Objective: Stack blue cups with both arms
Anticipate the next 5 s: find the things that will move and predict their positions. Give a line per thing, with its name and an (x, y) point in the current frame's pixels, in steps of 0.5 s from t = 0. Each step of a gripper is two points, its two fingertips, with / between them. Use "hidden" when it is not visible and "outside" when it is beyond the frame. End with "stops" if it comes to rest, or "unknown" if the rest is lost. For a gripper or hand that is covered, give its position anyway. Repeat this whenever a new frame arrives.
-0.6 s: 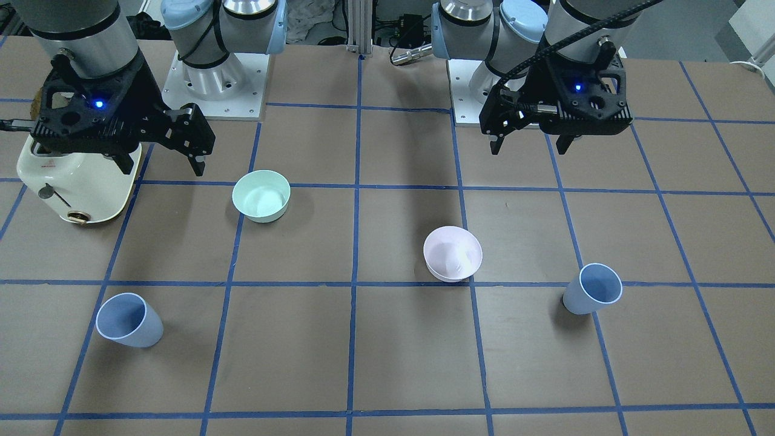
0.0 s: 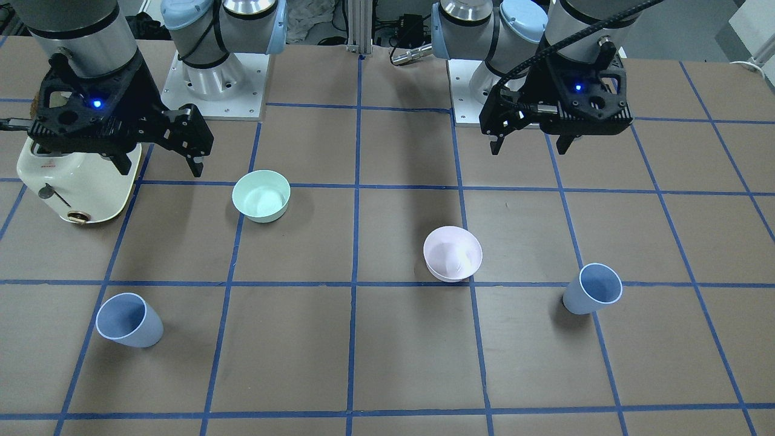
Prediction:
blue cup: (592, 288) (592, 288) (592, 288) (592, 288) (592, 288) (583, 291) (521, 312) (451, 322) (381, 332) (358, 333) (355, 332)
robot's left gripper: (556, 152)/(495, 152) (559, 158)/(500, 158) (564, 240)/(511, 241) (587, 271)/(538, 276) (593, 271)/(553, 274) (563, 283)/(560, 283) (506, 296)/(503, 296) (397, 288)/(395, 288) (346, 320)/(344, 320) (338, 327)/(335, 327) (342, 330)/(330, 332)
robot's right gripper: (197, 173)/(132, 171) (197, 172)/(131, 170) (198, 172)/(133, 170) (198, 172)/(133, 170) (199, 172)/(134, 170) (199, 172)/(134, 170) (194, 174)/(128, 173) (115, 200)/(47, 202) (74, 267)/(10, 272) (93, 302)/(38, 306) (112, 312)/(61, 317)

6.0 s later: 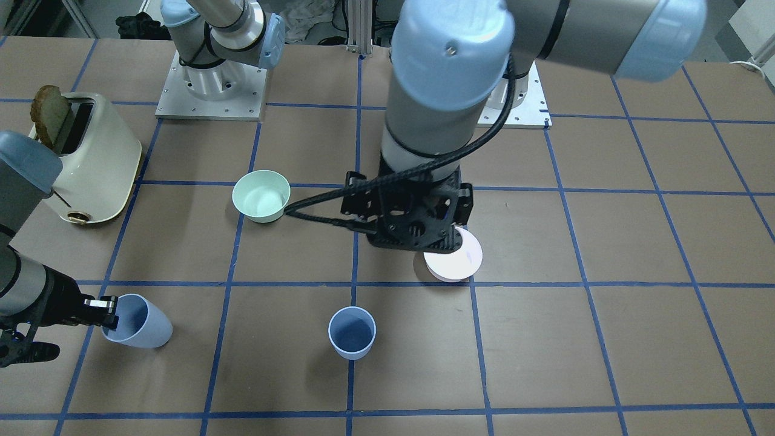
blue cup: (138, 321) (203, 306) (267, 290) (312, 299) (348, 319) (350, 323) stops
robot's left gripper: (431, 230)/(367, 225) (502, 175)/(440, 173) (539, 164)/(480, 163) (542, 165)/(484, 165) stops
robot's right gripper: (119, 322)/(108, 322) (127, 305)/(125, 305) (235, 283)/(232, 282) (311, 290)/(308, 290) (322, 306)/(320, 305) (325, 310)/(322, 309) (329, 315)/(318, 311) (290, 329)/(233, 317) (167, 288)/(95, 288) (167, 179)/(97, 178) (184, 170)/(117, 169)

